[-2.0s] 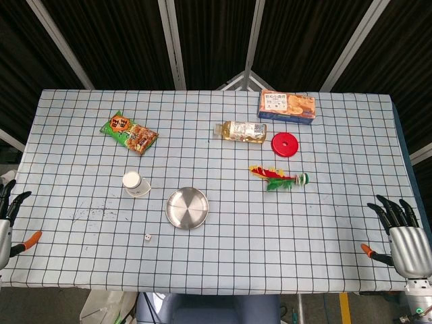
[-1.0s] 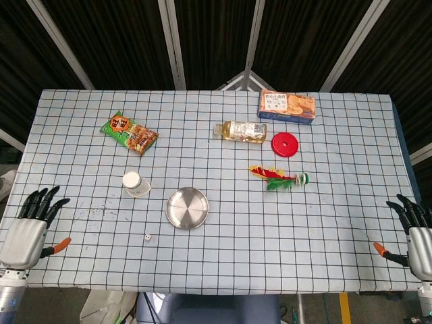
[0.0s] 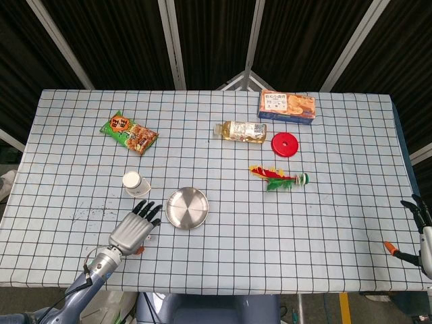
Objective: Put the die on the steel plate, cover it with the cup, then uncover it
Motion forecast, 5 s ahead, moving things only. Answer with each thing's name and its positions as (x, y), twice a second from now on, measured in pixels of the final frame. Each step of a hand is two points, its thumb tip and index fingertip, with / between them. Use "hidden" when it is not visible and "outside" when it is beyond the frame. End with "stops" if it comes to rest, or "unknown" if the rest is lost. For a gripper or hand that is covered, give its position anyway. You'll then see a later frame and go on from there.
small white die: (148, 237) hidden hidden hidden hidden hidden (157, 219) (184, 209) hidden hidden (185, 210)
left robot hand: (144, 248)/(160, 222) (145, 247)/(157, 229) (147, 244)/(153, 233) (146, 243)/(151, 234) (144, 242)/(149, 235) (147, 236)/(151, 229) (155, 222)/(159, 215) (182, 213)/(188, 205) (183, 215)/(188, 207) (178, 217)/(199, 180) (153, 207)/(169, 166)

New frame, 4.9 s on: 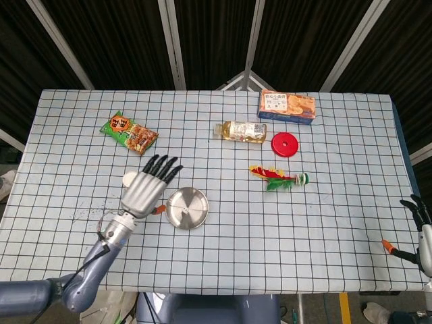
white paper cup: (136, 184) (136, 184) (136, 184) (136, 184) (136, 184) (136, 184) (136, 185) (136, 186) (135, 188) (146, 176) (187, 200)
left robot hand: (165, 207)/(182, 167) (106, 205)/(117, 163) (128, 196)/(136, 157) (130, 193)/(138, 163) (131, 189)/(137, 167) (131, 189)/(136, 168) (132, 190)/(138, 170) (130, 191)/(137, 172) (130, 192)/(136, 173) (138, 182)/(145, 161) (180, 206)/(189, 186)
right robot hand: (382, 240)/(400, 201) (375, 242)/(389, 202) (377, 241)/(392, 201) (379, 243)/(394, 203) (378, 243)/(393, 204) (378, 243)/(393, 204) (378, 243)/(393, 204) (378, 243)/(393, 204) (377, 243)/(391, 204) (377, 243)/(392, 203) (384, 243)/(400, 204)

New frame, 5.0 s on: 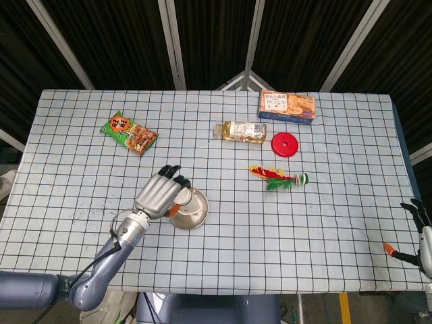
white paper cup: (187, 200) (187, 204) (190, 207) (191, 207) (189, 204) (193, 213) (192, 216) (187, 209) (188, 206) (192, 216) (196, 229)
round steel plate: (187, 208) (187, 208) (187, 208) (187, 208) (187, 208) (190, 214) (190, 216) (189, 216) (188, 214) (190, 218) (193, 230)
left robot hand: (180, 206)/(189, 186) (181, 209)/(192, 190) (184, 212)/(196, 194) (185, 212)/(197, 196) (183, 209)/(195, 193) (188, 218)/(199, 201) (188, 221)/(198, 204) (183, 214)/(195, 198) (184, 213)/(198, 196) (189, 224)/(201, 207) (192, 234)/(203, 216)

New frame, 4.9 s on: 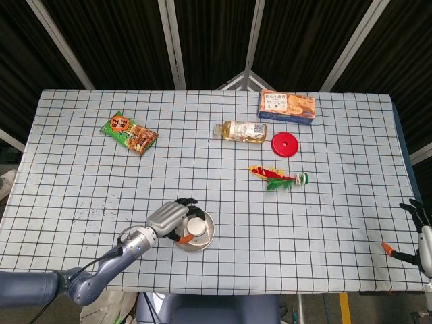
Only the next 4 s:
white paper cup: (196, 231) (193, 223) (191, 219) (198, 219) (190, 206) (148, 188) (112, 174) (124, 177) (127, 178)
left robot hand: (193, 236)/(204, 218) (188, 226)/(199, 209) (184, 216)/(197, 201) (190, 213)/(203, 200) (183, 202)/(198, 186) (143, 185)/(158, 169) (109, 171)/(122, 158) (119, 174)/(134, 161) (117, 175)/(137, 149)
right robot hand: (382, 243)/(399, 204) (381, 244)/(398, 205) (380, 244)/(396, 206) (381, 244)/(397, 206) (380, 245)/(397, 206) (377, 246)/(392, 207) stops

